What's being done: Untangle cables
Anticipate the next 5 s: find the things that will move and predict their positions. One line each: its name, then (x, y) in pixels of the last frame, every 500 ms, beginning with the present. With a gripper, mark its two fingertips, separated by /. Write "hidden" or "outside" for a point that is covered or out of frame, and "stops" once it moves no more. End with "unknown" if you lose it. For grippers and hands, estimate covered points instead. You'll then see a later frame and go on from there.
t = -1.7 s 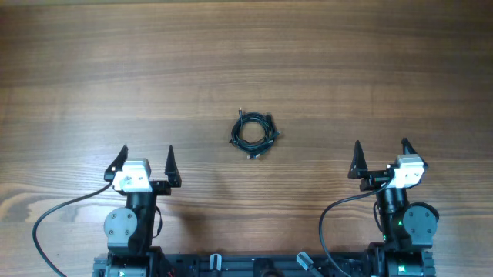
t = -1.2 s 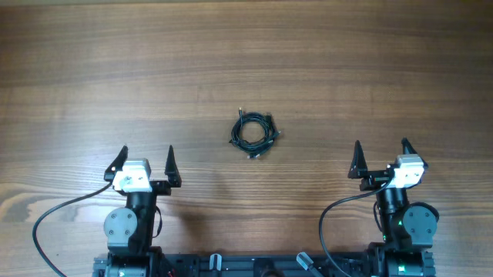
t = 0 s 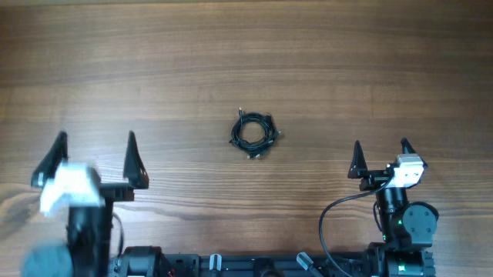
tangled black cables: (254, 134) (254, 134) (254, 134) (254, 134) (254, 134) (254, 134) (254, 134) (252, 128) (246, 114) (254, 108) (270, 108)
robot's left gripper: (67, 131)/(131, 131) (152, 97)/(190, 93) (191, 152)/(225, 136) (199, 152)/(231, 134) (207, 149)/(240, 133) (198, 147)/(228, 130) (223, 150)/(241, 139) (229, 147)/(235, 142) (232, 120)/(232, 120) (226, 108)/(226, 108) (250, 105)/(250, 104)
robot's right gripper: (357, 142)/(400, 139) (357, 142)/(400, 139) (357, 142)/(400, 139) (368, 145)/(404, 128) (326, 103)/(351, 93) (268, 122)/(289, 128) (265, 127)/(287, 135) (265, 127)/(287, 135) (264, 126)/(288, 135) (247, 117)/(268, 125) (256, 118)/(260, 119)

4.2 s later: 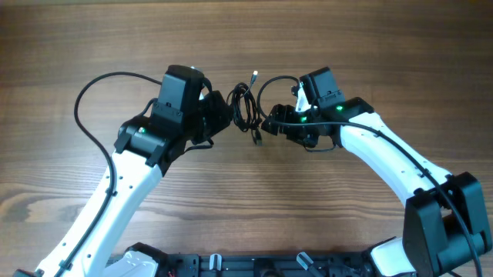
tangled black cables: (245, 108) (260, 108) (276, 108) (279, 130) (276, 165) (273, 164) (267, 162) (283, 123) (303, 122) (282, 134) (254, 133)
robot's left gripper: (230, 111)/(230, 111) (225, 107)/(226, 107) (215, 114)/(216, 114) (185, 115)/(188, 112) (192, 130)/(202, 121) (168, 138)/(193, 109) (161, 142)/(184, 112) (175, 141)/(201, 113) (175, 140)/(201, 112) (177, 130)/(201, 104) (211, 115)/(227, 100)
robot's right gripper: (263, 127)/(287, 136) (241, 114)/(260, 122) (271, 121)/(271, 122) (266, 106)/(269, 107) (280, 134)/(300, 142) (251, 161)/(274, 150) (241, 120)/(241, 120) outside outside outside outside

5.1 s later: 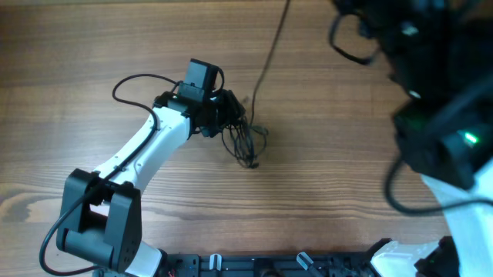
tangled black cables: (246, 132) (264, 148) (284, 164) (296, 163) (269, 132) (267, 133) (267, 133) (267, 133) (267, 133) (248, 104) (225, 86)
robot's left gripper: (226, 122)/(243, 109) (240, 116)/(258, 101) (253, 120)/(256, 119) (230, 120)/(241, 113) (228, 124)/(248, 111) (225, 123)/(248, 109) (247, 88)/(276, 98) (263, 80)/(288, 93) (276, 74)/(276, 74) outside outside
robot's right gripper: outside outside outside outside outside outside outside outside outside (358, 7)/(398, 30) (268, 73)/(303, 74)

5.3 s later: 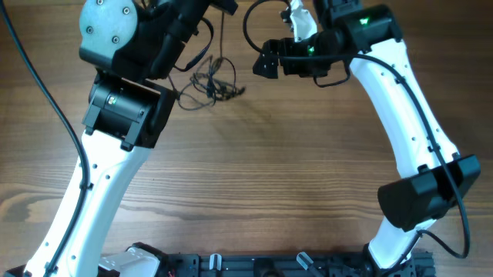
tangled black cables: (211, 82) (229, 90) (238, 97) (229, 106) (232, 110) (260, 107) (271, 107) (279, 129) (279, 144) (274, 140) (264, 131)
robot's left gripper: outside outside outside outside outside outside outside outside outside (78, 3)/(78, 2) (89, 62)/(107, 22)
robot's right gripper: (254, 70)/(287, 70) (251, 86)/(283, 90) (246, 92)/(284, 90) (239, 88)/(270, 85) (242, 111)/(259, 111) (295, 117)/(296, 117) (316, 115)/(316, 115) (263, 82)/(295, 75) (227, 165)/(240, 135) (240, 44)/(240, 43) outside

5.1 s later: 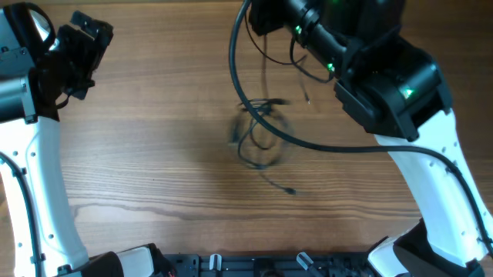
tangled black cables: (261, 129) (227, 57) (230, 100) (237, 117) (234, 105) (236, 69) (235, 82) (218, 95) (230, 82) (225, 88) (230, 85)
robot's left gripper: (92, 67)/(110, 27) (145, 94)/(172, 63) (140, 99)/(171, 71) (139, 99)/(171, 71) (139, 99)/(171, 71) (139, 99)/(171, 71) (135, 93)/(167, 65) (172, 111)/(199, 89) (187, 104)/(214, 87) (199, 98)/(225, 84) (197, 97)/(224, 83)

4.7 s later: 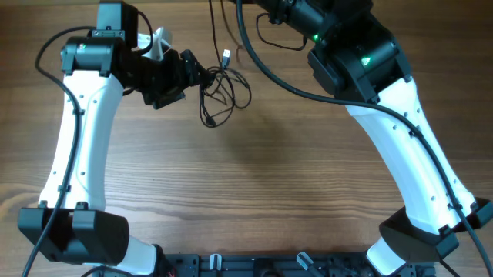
tangled black cables: (224, 88) (233, 82) (188, 83) (183, 83) (218, 88) (305, 104) (306, 105) (256, 121) (253, 133) stops
robot's left gripper: (185, 94)/(210, 78) (199, 98)/(226, 83) (171, 98)/(172, 98) (144, 102)/(165, 84) (131, 108)/(158, 80) (141, 92)/(172, 72) (114, 95)/(146, 70) (129, 86)/(163, 62) (134, 87)/(168, 65) (209, 75)/(246, 83) (247, 75)/(259, 80)

